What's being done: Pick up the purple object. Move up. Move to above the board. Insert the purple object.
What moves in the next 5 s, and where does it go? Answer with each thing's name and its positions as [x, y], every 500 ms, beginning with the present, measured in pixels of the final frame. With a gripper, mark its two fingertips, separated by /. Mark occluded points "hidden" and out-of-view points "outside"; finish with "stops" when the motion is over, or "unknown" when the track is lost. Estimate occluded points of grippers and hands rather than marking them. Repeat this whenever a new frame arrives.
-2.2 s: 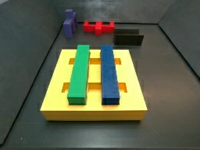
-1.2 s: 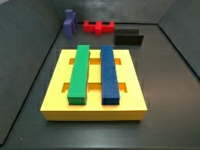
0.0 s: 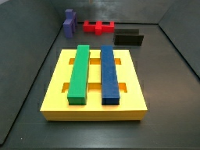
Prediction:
purple three-legged block: [70, 24] [70, 24] [70, 24] [70, 24] [70, 24] [70, 24] [70, 24] [70, 24] [72, 23] [71, 21] [70, 13]
robot gripper: [91, 3]/[93, 0] [82, 5]/[85, 1] [75, 10]/[78, 2] [71, 14]/[74, 6] [70, 17]/[73, 9] [69, 20]/[72, 11] [69, 19]/[71, 13] [70, 18]/[71, 14] [71, 17]/[72, 14] [70, 15]/[71, 12] [70, 14]/[72, 11]

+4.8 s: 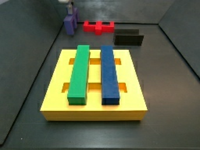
purple three-legged block: [71, 20] [68, 1] hidden hidden hidden [125, 1] [127, 0] [121, 5] [100, 18] [87, 32] [88, 49]
robot gripper: [70, 14]/[72, 11] outside outside outside outside outside outside outside outside [73, 19]/[99, 18] [76, 38]/[100, 38]

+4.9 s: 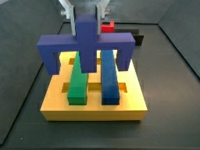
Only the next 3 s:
purple three-legged block: [87, 46] [92, 59] [92, 63] [92, 70] [92, 73] [93, 75] [94, 80]
robot gripper: [74, 35]/[99, 34] [81, 51]/[103, 50] [82, 56]/[102, 56] [83, 64]/[103, 63] [83, 68]/[102, 67] [84, 70]/[103, 70] [86, 75]/[104, 75]

